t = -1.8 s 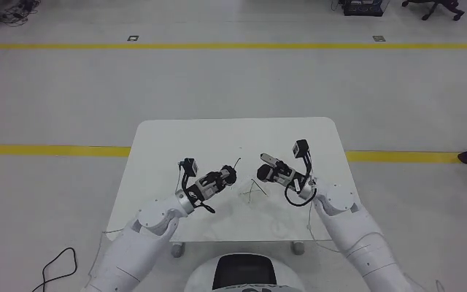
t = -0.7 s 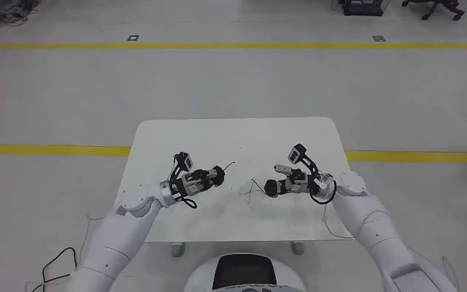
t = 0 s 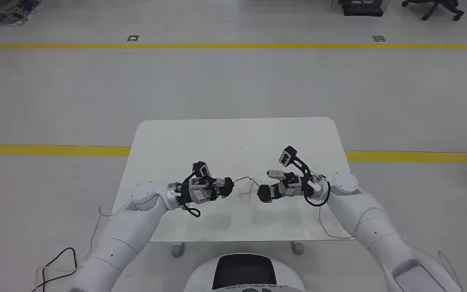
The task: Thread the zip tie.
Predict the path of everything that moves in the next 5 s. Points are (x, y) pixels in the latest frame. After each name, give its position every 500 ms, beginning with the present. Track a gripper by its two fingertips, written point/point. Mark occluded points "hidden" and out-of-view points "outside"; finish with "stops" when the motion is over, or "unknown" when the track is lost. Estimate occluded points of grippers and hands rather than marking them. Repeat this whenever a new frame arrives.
robot's right gripper: (269, 172)/(258, 195) (269, 172)/(258, 196) (262, 176)/(254, 192) (256, 180)/(253, 186) (256, 181)/(254, 185) (255, 183)/(255, 183) (257, 181)/(256, 183) (257, 181)/(256, 183) stops

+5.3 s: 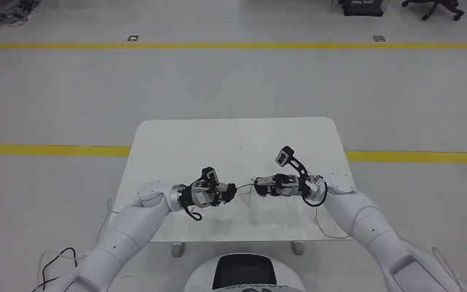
black zip tie: (240, 187) (242, 187) (243, 187) (243, 187) (244, 188) (244, 188) (244, 187) (243, 185) (242, 182) (239, 178) (238, 176)
robot's left gripper: (236, 190)/(236, 189) (237, 190)/(236, 190) (236, 190)/(236, 189) (236, 190)/(236, 189) (236, 190)/(236, 189) (239, 193)/(235, 182) (238, 203)/(232, 175) (239, 200)/(234, 174) (238, 190)/(236, 168) (237, 184)/(235, 162) (239, 186)/(236, 163)
robot's right gripper: (256, 181)/(254, 185) (255, 183)/(255, 184) (255, 183)/(255, 184) (256, 182)/(255, 183) (256, 182)/(256, 183) (256, 183)/(256, 183) (256, 182)/(256, 183) (254, 180)/(253, 181) (252, 176)/(252, 176) (250, 171)/(250, 171) (249, 169)/(248, 170)

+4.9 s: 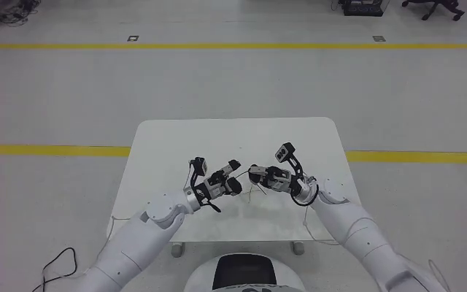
robot's left gripper: (239, 185)/(236, 162) (240, 185)/(237, 163) (242, 179)/(239, 165) (239, 174)/(236, 163) (236, 170)/(234, 162) (239, 174)/(237, 166) (241, 176)/(240, 170) (242, 176)/(242, 173) stops

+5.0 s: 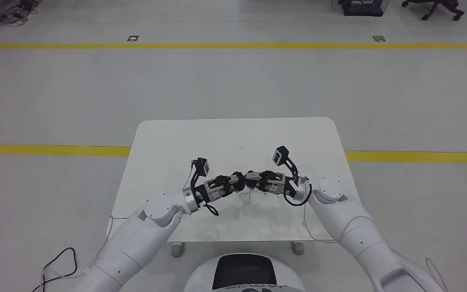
black zip tie: (236, 178) (236, 178) (236, 178) (232, 176) (231, 177) (230, 177) (229, 178) stops
robot's left gripper: (243, 178)/(243, 176) (244, 178)/(244, 177) (243, 177)/(243, 177) (240, 174)/(240, 174) (240, 173)/(240, 173) (238, 178)/(238, 178) (238, 177)/(239, 177) (234, 177)/(234, 177) stops
robot's right gripper: (244, 176)/(244, 177) (244, 176)/(244, 177) (244, 176)/(244, 176) (256, 162)/(249, 183) (258, 160)/(250, 183) (258, 160)/(250, 183) (258, 160)/(250, 183) (258, 160)/(250, 183) (256, 160)/(249, 183) (243, 170)/(255, 188) (240, 173)/(257, 188)

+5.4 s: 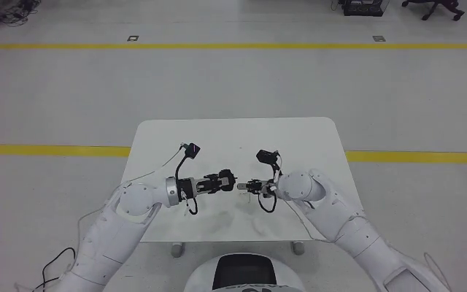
robot's right gripper: (237, 185)/(265, 190) (237, 188)/(267, 185) (242, 197)/(271, 182) (243, 199)/(270, 180) (243, 202)/(266, 178) (242, 206)/(264, 180) (242, 207)/(263, 183) (246, 201)/(260, 185) (245, 196)/(259, 181) (249, 195)/(262, 181) (250, 195)/(261, 182)

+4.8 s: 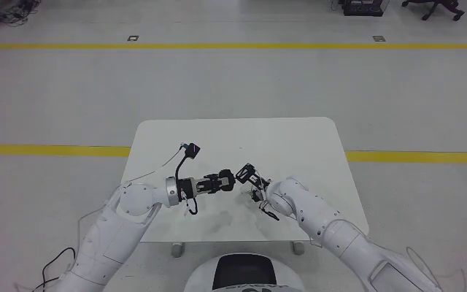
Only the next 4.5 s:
robot's right gripper: (250, 195)/(261, 182) (250, 194)/(261, 182) (250, 193)/(261, 181) (251, 192)/(260, 182) (254, 190)/(259, 184) (253, 190)/(258, 185) (250, 193)/(256, 185) (251, 192)/(255, 188) stops

